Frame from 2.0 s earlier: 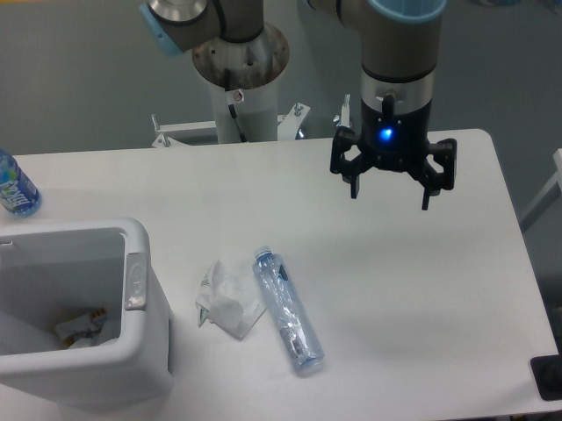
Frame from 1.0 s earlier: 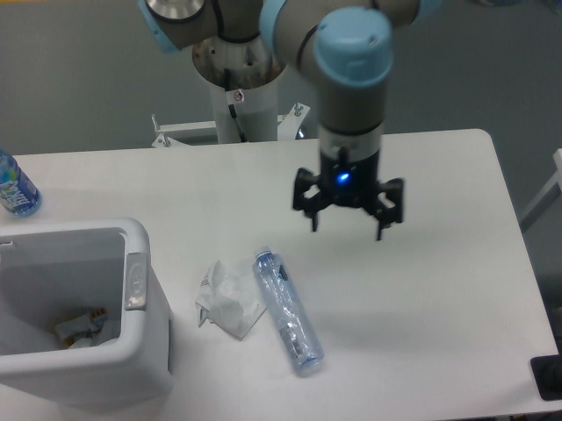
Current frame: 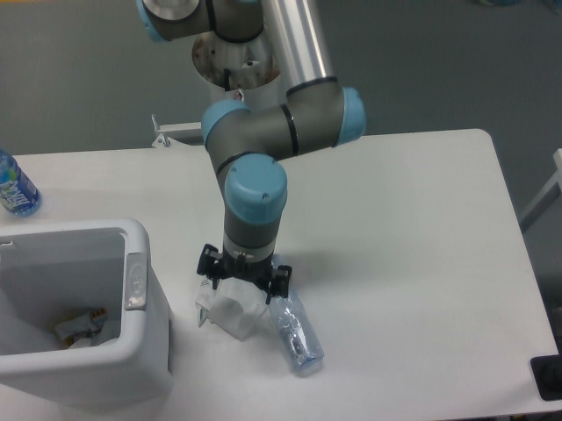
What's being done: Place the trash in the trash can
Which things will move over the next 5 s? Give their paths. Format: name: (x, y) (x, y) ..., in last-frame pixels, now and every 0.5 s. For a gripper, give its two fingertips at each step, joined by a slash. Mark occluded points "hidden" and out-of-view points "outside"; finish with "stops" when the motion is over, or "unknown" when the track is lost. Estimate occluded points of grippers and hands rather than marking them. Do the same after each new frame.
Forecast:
crumpled white wrapper: (229, 302) (229, 302) (229, 302) (231, 305) (234, 309) (233, 297) (232, 285) (219, 280) (163, 295) (108, 311) (87, 322)
gripper: (267, 299)/(219, 286) (260, 315)/(213, 302) (247, 314)/(221, 308) (240, 313)/(227, 310) (229, 309)/(229, 309) (224, 294)/(224, 294) (258, 264)/(258, 264) (216, 243)/(216, 243) (108, 227)/(108, 227) (67, 257)/(53, 249) (154, 270)/(80, 236)

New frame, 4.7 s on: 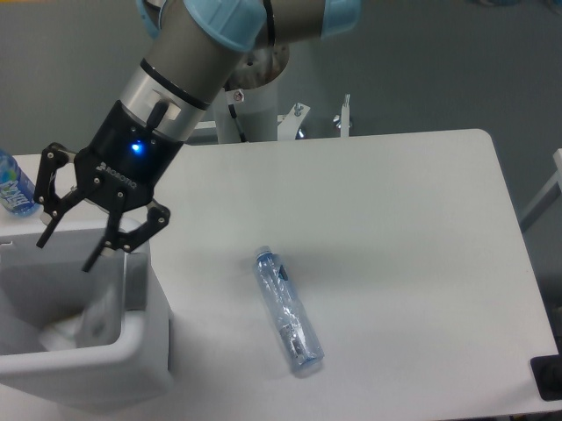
clear plastic bottle: (289, 311) (289, 311) (289, 311) (289, 311) (289, 311) (289, 311) (289, 311) (290, 311) (291, 311) (292, 310) (299, 318)
gripper: (102, 270)/(33, 233) (206, 272)/(132, 246) (332, 290)/(265, 293) (359, 339)/(301, 348) (356, 354)/(303, 363) (340, 356)/(290, 364) (335, 350)/(287, 360) (327, 345)/(280, 355) (320, 347)/(285, 354) (317, 347)/(289, 353) (326, 357)/(296, 363)

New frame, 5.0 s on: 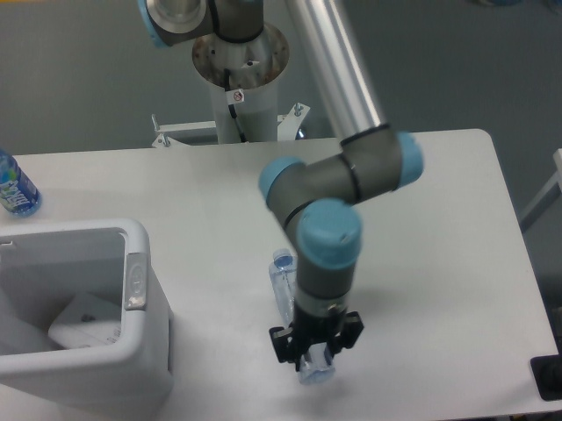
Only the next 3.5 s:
clear plastic bottle: (299, 318) (334, 316) (335, 297) (256, 291) (142, 295) (75, 310) (80, 319) (83, 326)
gripper: (326, 357)/(296, 363) (373, 353)/(337, 357) (392, 337)/(349, 333) (296, 336)/(247, 327) (162, 332)/(109, 317) (65, 356)/(12, 336) (59, 375)/(1, 352) (111, 358)/(24, 324)

